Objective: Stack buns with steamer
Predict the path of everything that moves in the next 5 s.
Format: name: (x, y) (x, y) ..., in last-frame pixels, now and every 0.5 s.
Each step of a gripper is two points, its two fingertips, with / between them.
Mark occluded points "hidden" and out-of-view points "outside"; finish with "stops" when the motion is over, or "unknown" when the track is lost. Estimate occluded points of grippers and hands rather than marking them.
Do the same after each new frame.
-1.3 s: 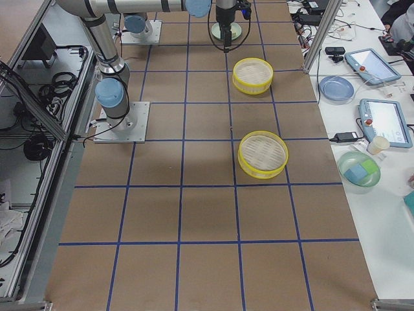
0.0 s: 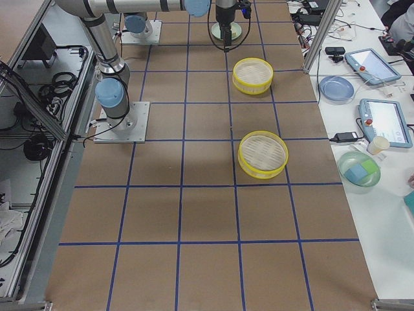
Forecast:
robot's left gripper: outside outside outside outside/(225, 0) (229, 1)/(229, 7) (232, 16)/(234, 22) (230, 26)/(232, 31) (230, 31)/(231, 35) (232, 32)/(233, 33) (241, 26)/(241, 26) (252, 31)/(252, 31)
robot's right gripper: (223, 40)/(226, 52) (223, 40)/(226, 52) (223, 40)/(226, 52) (223, 40)/(226, 53) (224, 40)/(226, 53) (224, 40)/(227, 53) (224, 41)/(227, 53) (224, 41)/(227, 53) (224, 40)/(227, 53) (235, 50)/(238, 63) (252, 82)/(258, 97)

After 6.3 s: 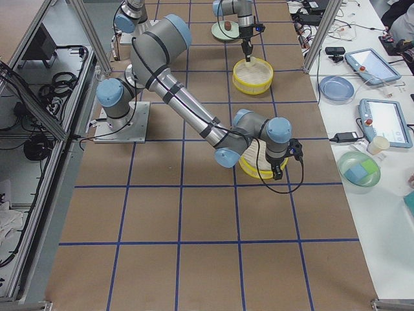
yellow steamer tray: (263, 154) (263, 155) (263, 154) (263, 152) (261, 126) (259, 98) (258, 70) (256, 66) stops
robot's left gripper: (250, 61)/(250, 61) (248, 60)/(252, 61) (249, 53)/(256, 54) (253, 33)/(260, 35) (245, 14)/(249, 20) (235, 17)/(237, 24) (232, 21)/(233, 28) (231, 24)/(232, 30) stops
robot's right gripper: (271, 160)/(276, 177) (270, 167)/(273, 180) (269, 173)/(270, 178) (270, 173)/(270, 175) (271, 153)/(271, 154) (269, 111)/(269, 112) (259, 79)/(259, 81) (255, 80)/(255, 81) stops

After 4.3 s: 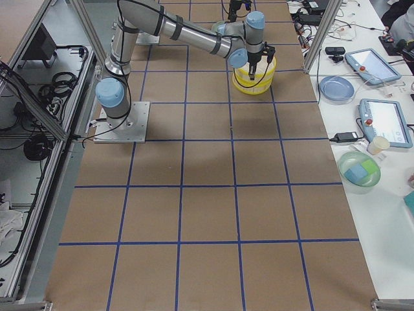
brown bun: hidden hidden hidden hidden hidden hidden hidden hidden (253, 39) (250, 46) (252, 52)
robot's left gripper: (230, 22)/(231, 30) (229, 23)/(230, 30) (228, 25)/(229, 31) (228, 27)/(228, 29) (234, 23)/(235, 25) (239, 20)/(239, 21) (247, 20)/(248, 21) (256, 26)/(258, 26) (254, 38)/(255, 38) (251, 47)/(252, 47) (248, 50)/(254, 50)
robot's right gripper: (253, 79)/(252, 80) (252, 79)/(252, 81) (253, 79)/(253, 80) (252, 80)/(252, 81) (253, 80)/(252, 81) (254, 77)/(252, 83) (246, 61)/(245, 71) (222, 37)/(220, 49) (215, 27)/(214, 39) (216, 30)/(219, 42) (221, 30)/(225, 42)

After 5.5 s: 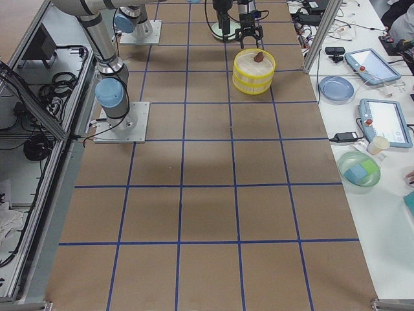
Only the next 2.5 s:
robot's left gripper: (245, 49)/(259, 47) (247, 40)/(261, 38) (243, 17)/(253, 18) outside/(239, 2) outside outside

